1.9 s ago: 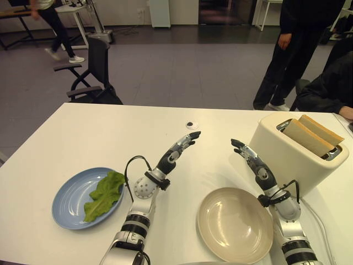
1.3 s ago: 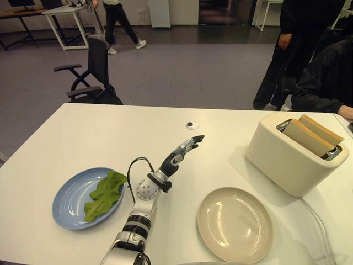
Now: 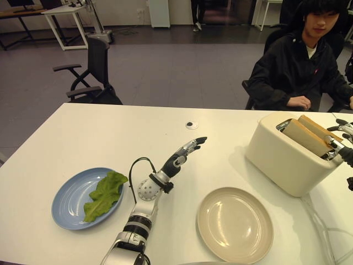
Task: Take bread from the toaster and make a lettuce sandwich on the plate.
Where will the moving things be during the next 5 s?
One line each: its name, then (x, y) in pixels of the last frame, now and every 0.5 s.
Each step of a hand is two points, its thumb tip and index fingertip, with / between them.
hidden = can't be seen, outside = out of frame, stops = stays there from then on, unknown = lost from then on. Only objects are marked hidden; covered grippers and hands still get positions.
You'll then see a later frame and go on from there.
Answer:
white bread slice: (317, 136) (317, 136) (321, 129) (325, 123) (303, 143) (264, 182) (233, 202) (221, 201) (218, 208) stops
green lettuce leaf: (104, 196) (104, 196) (104, 196) (104, 196) (104, 196) (104, 196) (104, 196) (104, 196) (103, 197) (100, 202) (100, 202)
beige plate: (236, 225) (236, 225) (236, 225) (236, 225) (236, 225) (236, 225) (230, 219) (222, 209) stops
left robot hand: (177, 164)/(207, 137) (176, 165)/(207, 137) (175, 165)/(205, 137) (174, 165)/(204, 137) (161, 163)/(184, 136) (141, 160)/(150, 135) (121, 160)/(120, 138) (109, 174)/(105, 156) (106, 196)/(105, 183) (103, 192)/(104, 182) (103, 187)/(104, 177)
right robot hand: (327, 139)/(328, 129) (338, 136)/(343, 125) (343, 130)/(347, 120) (348, 124)/(350, 115) (325, 143)/(322, 134) (283, 179)/(273, 169) (250, 205)/(236, 191) (246, 214)/(226, 192) (260, 221)/(230, 194) stops

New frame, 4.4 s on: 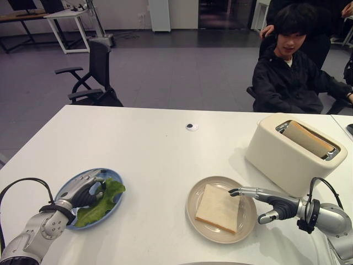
white bread slice: (306, 142) (306, 142) (306, 142) (306, 142) (306, 142) (306, 142) (306, 142) (306, 142) (306, 142) (306, 142) (287, 154)
green lettuce leaf: (100, 202) (100, 202) (98, 202) (97, 202) (160, 189) (207, 199) (213, 203) (217, 206) stops
left robot hand: (103, 194)/(105, 184) (102, 186)/(103, 177) (106, 189)/(107, 178) (109, 191)/(111, 179) (158, 185)/(163, 173) (217, 198)/(225, 188) (223, 206)/(234, 193) (224, 205)/(239, 182) (206, 189)/(229, 155) (172, 174)/(204, 138) (168, 184)/(199, 143)
right robot hand: (259, 221)/(230, 194) (259, 220)/(230, 193) (259, 220)/(231, 193) (260, 220)/(231, 193) (260, 206)/(234, 180) (262, 197)/(236, 173) (259, 197)/(234, 174) (259, 194)/(235, 166) (273, 178)/(259, 149) (299, 153)/(308, 137) (287, 155)/(297, 142)

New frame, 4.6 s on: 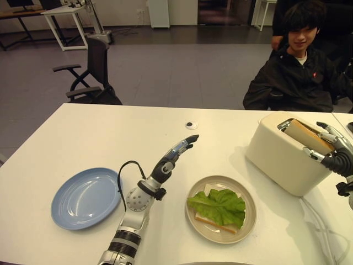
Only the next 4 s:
white bread slice: (218, 208) (218, 208) (218, 208) (218, 208) (218, 209) (217, 209) (215, 197) (212, 176) (210, 159)
white bread slice: (306, 142) (282, 157) (258, 171) (234, 186) (226, 195) (221, 199) (217, 187) (213, 166) (210, 150)
green lettuce leaf: (218, 207) (218, 207) (218, 207) (218, 207) (219, 208) (218, 209) (215, 196) (212, 175) (209, 158)
beige plate: (222, 209) (222, 209) (222, 209) (222, 209) (222, 209) (221, 209) (218, 196) (213, 175) (210, 158)
left robot hand: (165, 171)/(199, 135) (169, 188)/(199, 144) (174, 205)/(199, 154) (178, 222)/(199, 163) (194, 245)/(217, 196) (199, 252)/(222, 210) (199, 234)/(215, 203) (199, 207)/(207, 191) (199, 186)/(200, 181)
right robot hand: (304, 149)/(318, 135) (283, 157)/(291, 144) (261, 165)/(264, 153) (240, 173)/(237, 162) (229, 181)/(225, 171) (240, 162)/(226, 148) (242, 157)/(228, 143) (230, 173)/(222, 163) (220, 186)/(218, 179)

